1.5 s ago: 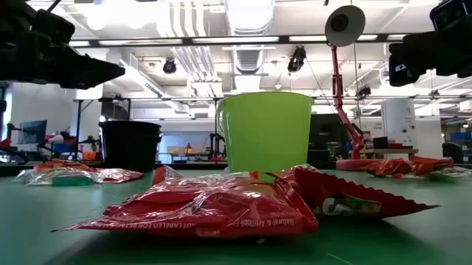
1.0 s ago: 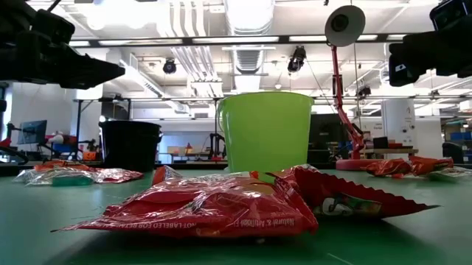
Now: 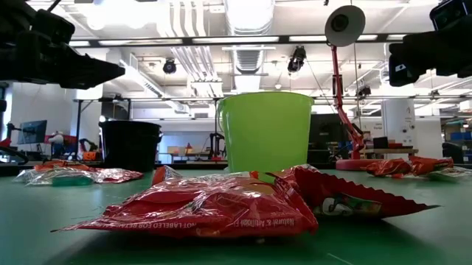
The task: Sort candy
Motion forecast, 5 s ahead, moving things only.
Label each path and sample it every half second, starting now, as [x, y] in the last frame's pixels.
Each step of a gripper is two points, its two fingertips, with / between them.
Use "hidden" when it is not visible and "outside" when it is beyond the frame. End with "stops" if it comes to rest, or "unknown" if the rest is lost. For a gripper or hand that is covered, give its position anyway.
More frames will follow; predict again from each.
robot's left gripper: [124, 72]/[118, 70] [124, 72]/[118, 70] [124, 72]/[118, 70] [124, 72]/[118, 70] [124, 72]/[118, 70] [124, 72]/[118, 70] [124, 71]/[118, 68] [124, 67]/[119, 64] [124, 55]/[119, 52] [123, 46]/[118, 43] [125, 50]/[120, 45]
robot's right gripper: [401, 55]/[390, 60] [401, 55]/[390, 61] [401, 55]/[390, 60] [382, 64]/[375, 68] [381, 62]/[374, 68] [381, 60]/[375, 69] [378, 61]/[373, 70] [369, 69]/[366, 77] stops

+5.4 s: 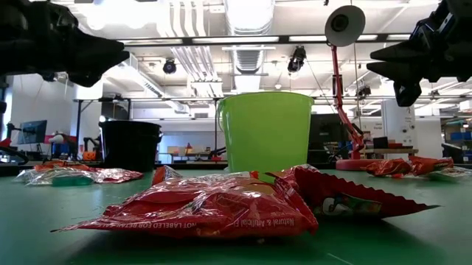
robot's left gripper: [129, 55]/[125, 48] [131, 37]/[129, 27] [140, 23]/[140, 13] [149, 29]/[152, 18] [149, 24]/[151, 13] [143, 18]/[145, 7] [126, 6]/outside [123, 18]/[124, 8] stops
robot's right gripper: [368, 69]/[365, 77] [367, 62]/[364, 70] [363, 68]/[362, 74] [362, 68]/[361, 80] [361, 47]/[360, 62] outside/[348, 13] outside [352, 29]/[354, 37] [360, 64]/[366, 69] [377, 104]/[387, 105] [382, 131]/[390, 128]

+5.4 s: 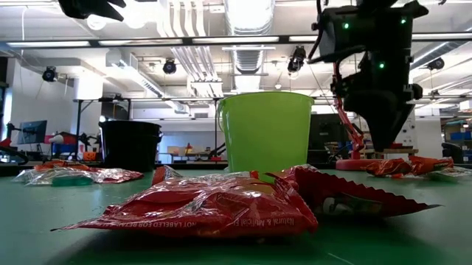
small red candy packet: [389, 167] [390, 168] [391, 168] [390, 165] [378, 139] [337, 84] [296, 62] hidden hidden hidden hidden
robot's left gripper: [125, 20]/[127, 10] [125, 20]/[127, 10] [125, 20]/[127, 10] [125, 20]/[127, 10] [125, 20]/[127, 10] [125, 20]/[127, 10] [125, 20]/[127, 10] [125, 20]/[127, 10] [126, 22]/[129, 12] [130, 40]/[132, 27] [119, 57]/[119, 45]
robot's right gripper: [383, 149]/[390, 144] [384, 161]/[390, 155] [394, 172]/[398, 166] [396, 170]/[397, 169] [382, 140]/[383, 140] [329, 77]/[330, 79] [299, 68]/[300, 70] [279, 55]/[281, 63] [278, 44]/[282, 58] [285, 7]/[286, 22] [289, 7]/[292, 21]

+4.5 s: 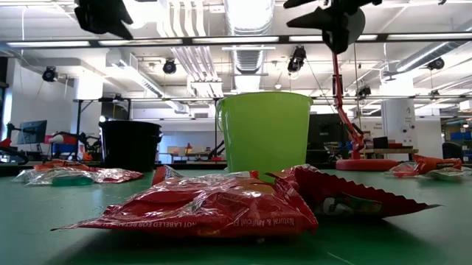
teal candy in clear wrapper: [65, 177] [65, 177] [65, 177] [65, 177] [65, 177] [66, 177] [69, 175] [79, 155] [71, 92] hidden hidden
robot's left gripper: [130, 40]/[132, 27] [119, 57]/[119, 45] [104, 89]/[99, 79] [89, 133]/[83, 129] [72, 161]/[68, 157] [73, 172]/[69, 170] [69, 187]/[68, 186] [86, 167]/[86, 167] [73, 122]/[73, 122] [31, 10]/[31, 10] outside
robot's right gripper: [285, 7]/[286, 22] [289, 7]/[292, 21] [293, 9]/[296, 23] [301, 6]/[303, 19] [302, 5]/[304, 19] [303, 7]/[305, 20] [303, 6]/[305, 20] [303, 7]/[305, 20] [303, 8]/[305, 21] [305, 11]/[307, 24] [305, 16]/[307, 28]

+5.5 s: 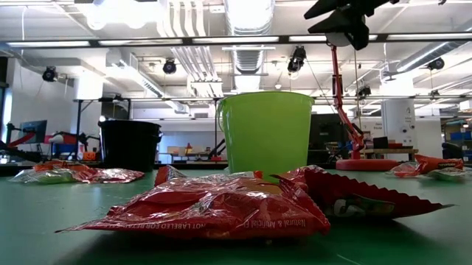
robot's left gripper: outside outside [37, 28]/[38, 23] [90, 28]/[93, 26] [98, 28]/[100, 27] [95, 25]/[97, 24] stops
robot's right gripper: [304, 19]/[307, 31] [301, 20]/[304, 30] [293, 60]/[297, 66] [277, 94]/[282, 99] [265, 116]/[270, 119] [267, 134]/[271, 137] [275, 141]/[278, 145] [276, 162]/[279, 167] [271, 152]/[274, 156] [273, 160]/[275, 164] [275, 174]/[277, 178]

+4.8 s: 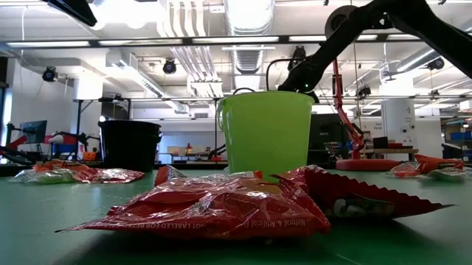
small red candy packet: hidden hidden hidden hidden hidden hidden [246, 86] [233, 66] [223, 54] [219, 48] [219, 48]
robot's left gripper: [94, 25]/[95, 23] [93, 24]/[95, 22] [93, 24]/[95, 22] [92, 24]/[94, 22] [92, 24]/[93, 22] [94, 25]/[98, 23] [109, 22]/[114, 15] [147, 21]/[152, 12] [173, 43]/[178, 35] [199, 47]/[203, 39] [205, 45]/[209, 38]
robot's right gripper: [275, 168]/[277, 171] [274, 179]/[276, 181] [273, 170]/[273, 170] [267, 144]/[267, 144] [265, 130]/[265, 130] [257, 112]/[257, 112] [246, 83]/[246, 83] [233, 64]/[233, 64] [224, 51]/[224, 51] [221, 47]/[221, 47] [221, 47]/[221, 47]

